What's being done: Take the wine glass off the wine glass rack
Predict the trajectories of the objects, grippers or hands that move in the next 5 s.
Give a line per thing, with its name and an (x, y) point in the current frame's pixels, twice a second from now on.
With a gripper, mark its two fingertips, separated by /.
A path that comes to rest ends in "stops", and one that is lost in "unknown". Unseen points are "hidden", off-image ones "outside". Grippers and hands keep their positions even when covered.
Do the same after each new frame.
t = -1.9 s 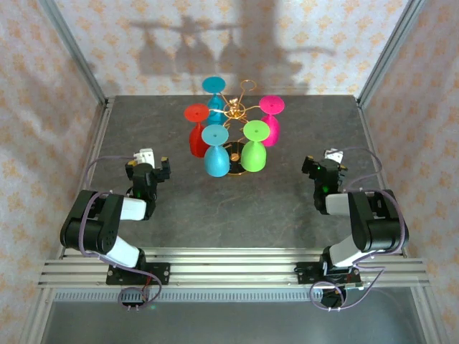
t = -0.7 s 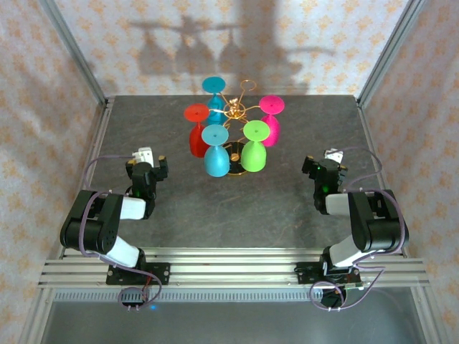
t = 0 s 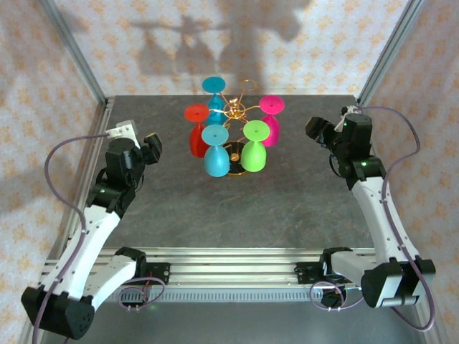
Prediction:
robot's left gripper: (135, 140)/(152, 136) (140, 162)/(157, 159) (151, 171)/(165, 168) (171, 168)/(185, 168) (173, 165)/(188, 165) (170, 165)/(185, 165) (168, 164)/(183, 164) stops
robot's right gripper: (312, 123)/(329, 132) (284, 129)/(292, 139) (275, 126)/(280, 135) (268, 129)/(271, 135) (268, 129)/(271, 135) (267, 124)/(270, 129) (264, 125)/(266, 129) (265, 127)/(265, 127) (264, 125)/(264, 125) (262, 125)/(262, 125) (260, 121)/(260, 121)

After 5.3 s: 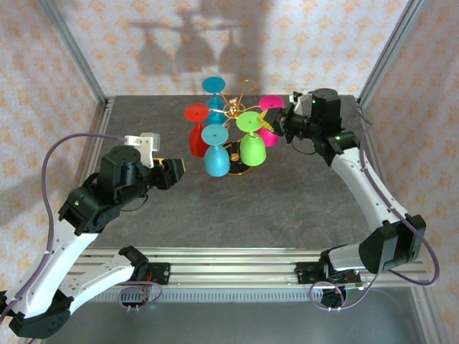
green wine glass: (252, 140) (250, 137) (245, 138) (245, 141) (246, 156) (245, 180) (245, 200) (239, 209) (239, 204) (241, 196) (238, 196)
robot's left gripper: (167, 161)/(181, 161) (166, 160)/(181, 161) (166, 160)/(181, 161) (164, 160)/(179, 161) (164, 163)/(179, 162) (172, 178)/(185, 177) (186, 208)/(199, 206) (182, 214)/(195, 209) (190, 226)/(204, 218) (197, 226)/(207, 216) (208, 221)/(217, 211)
robot's right gripper: (260, 118)/(260, 118) (259, 113)/(259, 113) (252, 115)/(252, 115) (252, 118)/(252, 118) (256, 128)/(256, 128) (249, 161)/(249, 161) (244, 189)/(244, 189) (234, 207)/(234, 207) (224, 217)/(224, 217) (223, 217)/(223, 217) (218, 221)/(218, 221)

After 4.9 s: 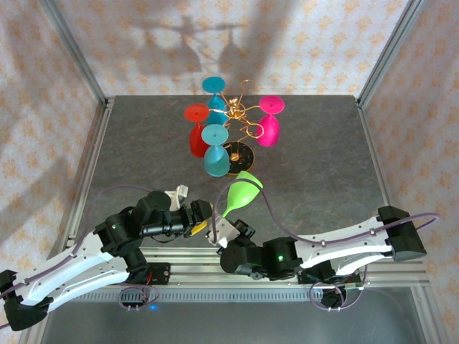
green wine glass: (238, 196) (237, 195) (236, 193) (237, 194) (235, 197) (231, 201) (227, 204) (225, 204) stops
robot's left gripper: (207, 222)/(216, 212) (209, 221)/(216, 212) (212, 218)/(216, 212) (214, 215)/(215, 213) (215, 213)/(216, 212) (208, 217)/(208, 217) stops
robot's right gripper: (219, 220)/(219, 220) (217, 221)/(217, 221) (214, 221)/(214, 221) (213, 222)/(213, 222) (212, 225)/(213, 223) (204, 234)/(210, 226) (213, 209)/(228, 196) (223, 200)/(236, 192) (220, 206)/(228, 201) (222, 205)/(222, 205) (223, 206)/(223, 206)

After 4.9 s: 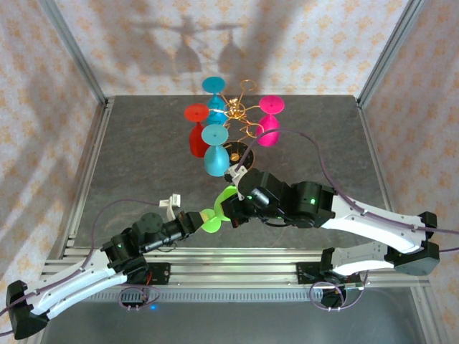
green wine glass: (224, 206) (225, 207) (232, 205) (249, 200) (265, 196) (267, 193) stops
robot's left gripper: (207, 217)/(207, 216) (204, 218)/(209, 213) (201, 217)/(208, 212) (195, 218)/(203, 213) (185, 215)/(197, 211) (183, 215)/(196, 211) (183, 215)/(195, 211) (183, 199)/(196, 197) (179, 173)/(194, 171) (177, 167)/(192, 162) (184, 165)/(199, 160)
robot's right gripper: (223, 205)/(223, 205) (224, 207)/(224, 207) (229, 202)/(229, 202) (247, 192)/(247, 192) (260, 189)/(260, 189) (258, 188)/(258, 188) (252, 183)/(258, 181) (265, 158)/(275, 159) (287, 124)/(296, 131) (288, 103)/(294, 111) (283, 100)/(287, 108)

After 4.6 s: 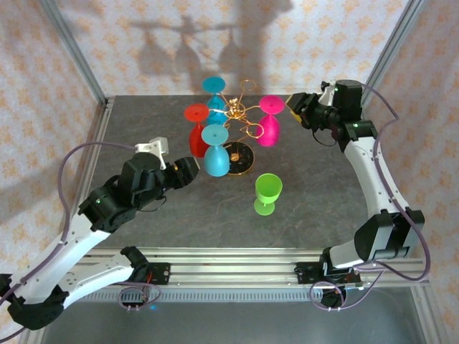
robot's right gripper: (287, 103)/(291, 110) (283, 101)/(286, 108) (281, 104)/(284, 110) (276, 106)/(279, 112) (276, 106)/(278, 109) (278, 107)/(279, 109) (279, 107)/(279, 107) (277, 107)/(277, 107) (271, 106)/(271, 106) (268, 104)/(268, 104) (266, 105)/(266, 105)

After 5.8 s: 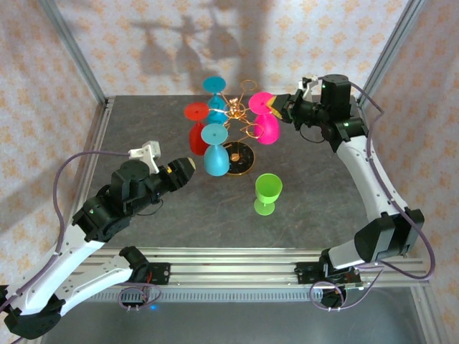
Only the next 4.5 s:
pink wine glass: (265, 120) (273, 128) (282, 141) (275, 159) (246, 184) (213, 209) (201, 215) (199, 203) (196, 194) (196, 191)
robot's left gripper: (179, 167)/(192, 162) (175, 172)/(188, 166) (166, 181)/(180, 176) (162, 190)/(177, 184) (156, 201)/(169, 194) (146, 214)/(158, 206) (149, 223)/(161, 215) (161, 230)/(173, 220) (168, 226)/(179, 216) (173, 221)/(181, 214)
robot's right gripper: (268, 105)/(268, 105) (274, 115)/(274, 115) (286, 129)/(286, 129) (282, 147)/(282, 147) (250, 181)/(250, 181) (203, 218)/(203, 218) (196, 232)/(196, 232) (187, 230)/(187, 230) (183, 222)/(183, 222) (181, 221)/(181, 221)

